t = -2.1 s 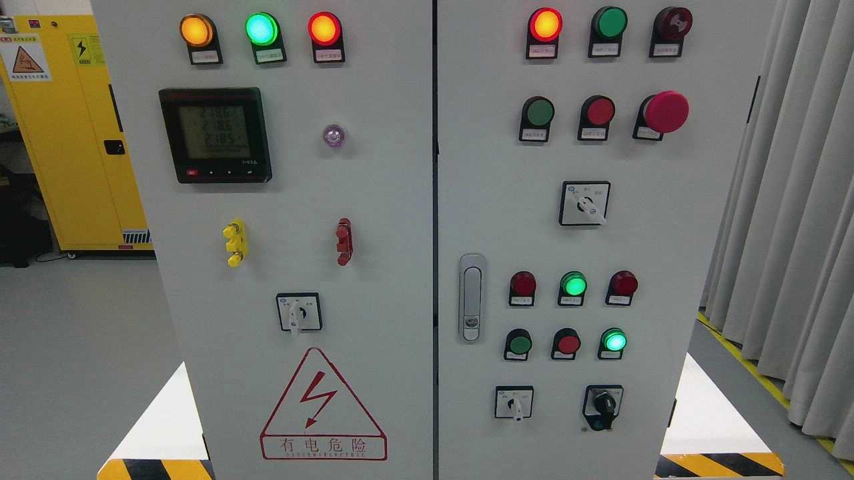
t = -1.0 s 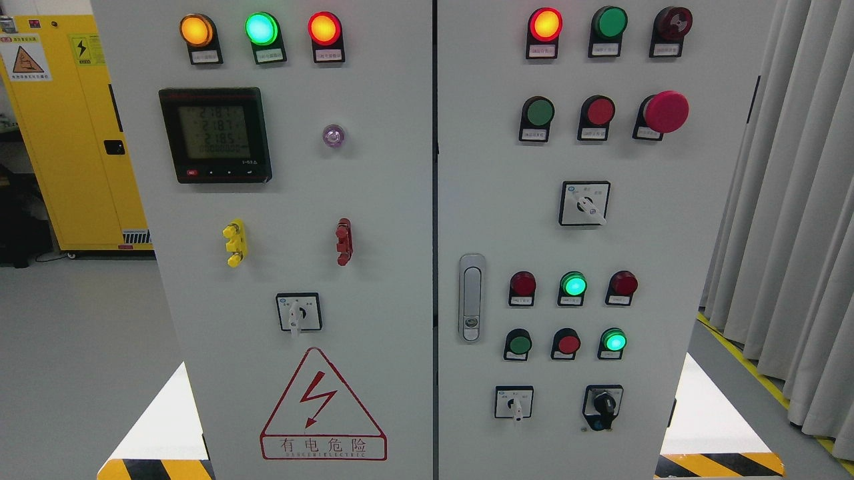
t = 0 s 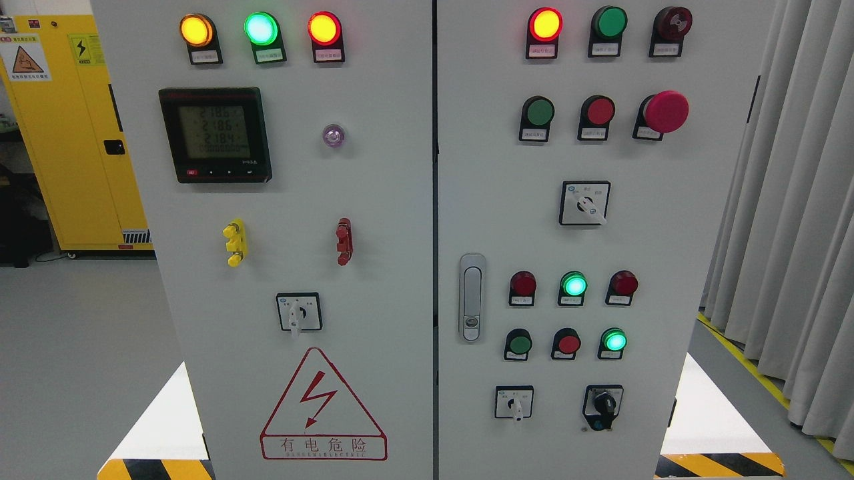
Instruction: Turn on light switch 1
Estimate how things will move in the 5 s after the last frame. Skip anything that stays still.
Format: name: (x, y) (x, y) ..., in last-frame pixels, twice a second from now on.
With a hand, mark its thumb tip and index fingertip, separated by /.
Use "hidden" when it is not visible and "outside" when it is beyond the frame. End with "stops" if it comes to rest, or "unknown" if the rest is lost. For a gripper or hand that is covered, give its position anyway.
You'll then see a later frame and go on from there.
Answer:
grey robot hand: outside outside outside outside (280, 455)/(259, 460) (285, 434)/(264, 439) (293, 399)/(269, 407) (298, 374)/(273, 383) (300, 354)/(275, 364) (302, 340)/(276, 351) (302, 331)/(277, 343)

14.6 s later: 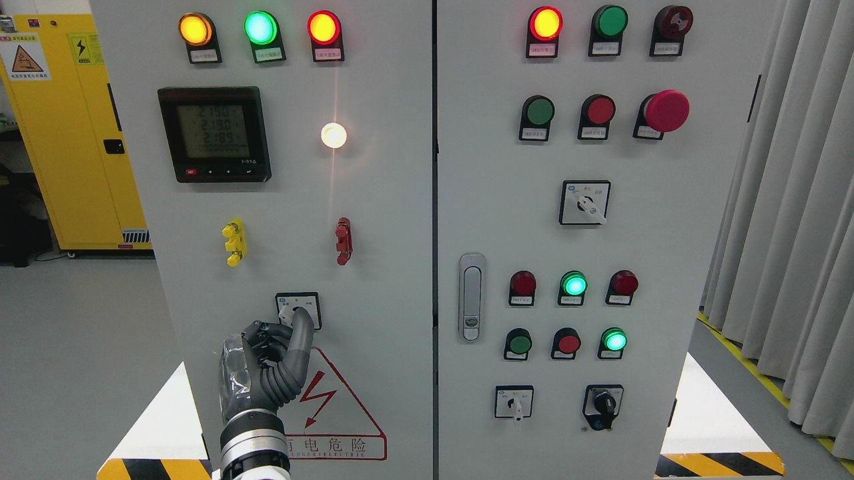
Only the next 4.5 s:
grey robot hand: (299, 309)/(291, 333) (306, 310)/(294, 333) (309, 318)/(294, 341) (303, 338)/(289, 361) (298, 357)/(284, 381) outside outside outside outside outside

